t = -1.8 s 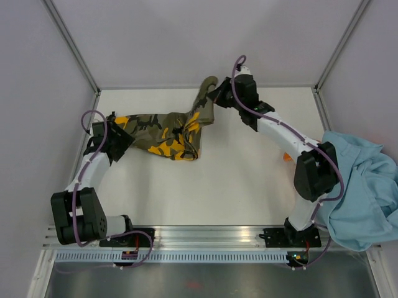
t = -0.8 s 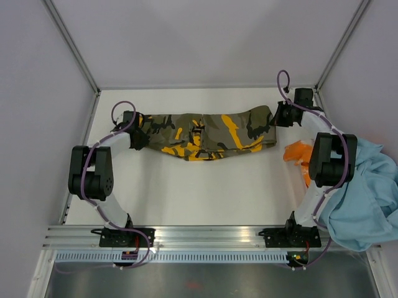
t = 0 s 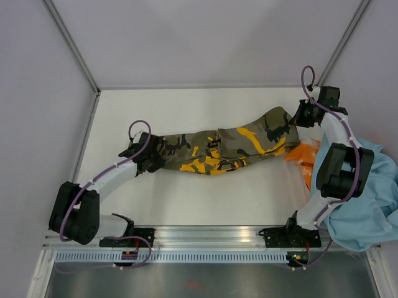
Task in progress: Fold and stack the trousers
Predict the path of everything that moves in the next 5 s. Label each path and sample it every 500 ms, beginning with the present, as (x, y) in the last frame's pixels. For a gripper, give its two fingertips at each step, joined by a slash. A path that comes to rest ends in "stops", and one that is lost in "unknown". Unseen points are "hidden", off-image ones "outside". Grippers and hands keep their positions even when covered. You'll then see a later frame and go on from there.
camouflage trousers: (226, 147) (218, 149) (192, 151) (181, 153) (173, 154) (170, 154) (169, 155) stops
robot's left gripper: (162, 165)/(162, 164) (142, 159)/(156, 149) (120, 169)/(132, 156) (121, 175)/(127, 165) (121, 178)/(126, 168) (121, 179)/(127, 169) (110, 171)/(114, 160) (121, 137)/(122, 136) (150, 161)/(150, 161) (145, 171)/(145, 171) (137, 155)/(137, 155)
robot's right gripper: (290, 122)/(290, 122) (277, 116)/(277, 116) (211, 111)/(211, 111) (158, 135)/(158, 135) (140, 143)/(140, 143) (130, 146)/(130, 146) (120, 148)/(135, 147) (178, 111)/(178, 111) (192, 125)/(192, 125) (192, 141)/(192, 141) (195, 136)/(195, 136)

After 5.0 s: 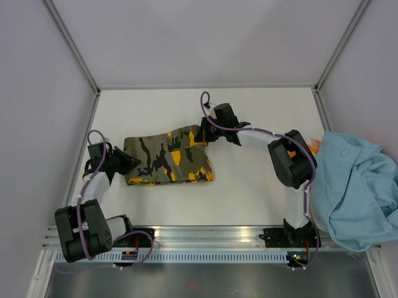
camouflage trousers: (169, 158) (169, 158) (169, 158) (169, 158) (169, 158) (165, 161) (154, 173) (141, 184) (122, 192) (113, 195) (112, 196)
robot's left gripper: (140, 161)/(140, 161) (130, 147)/(130, 147) (138, 161)/(138, 161) (129, 152)/(131, 150) (115, 149)/(126, 140) (125, 162)/(134, 155) (127, 161)/(127, 161) (100, 174)/(100, 174) (74, 188)/(74, 188) (66, 192)/(67, 192) (53, 187)/(61, 176)
robot's right gripper: (195, 140)/(195, 140) (201, 134)/(201, 134) (207, 175)/(207, 175) (201, 159)/(209, 157) (199, 144)/(215, 139) (198, 157)/(213, 155) (197, 159)/(200, 159) (174, 189)/(175, 189) (152, 196)/(153, 195) (145, 195)/(147, 195) (144, 197)/(153, 194)

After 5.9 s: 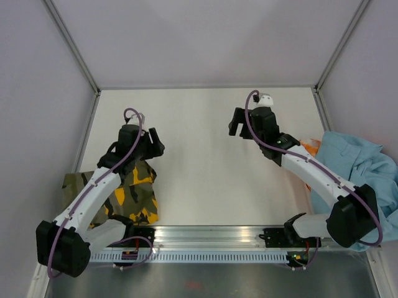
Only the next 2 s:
robot's left gripper: (149, 149)/(163, 146) (137, 163)/(150, 157) (139, 161)/(154, 154) (115, 123)/(138, 124) (100, 152)/(123, 153)
robot's right gripper: (229, 125)/(249, 127) (247, 125)/(268, 128) (235, 115)/(255, 117) (247, 98)/(269, 97) (273, 120)/(297, 120)

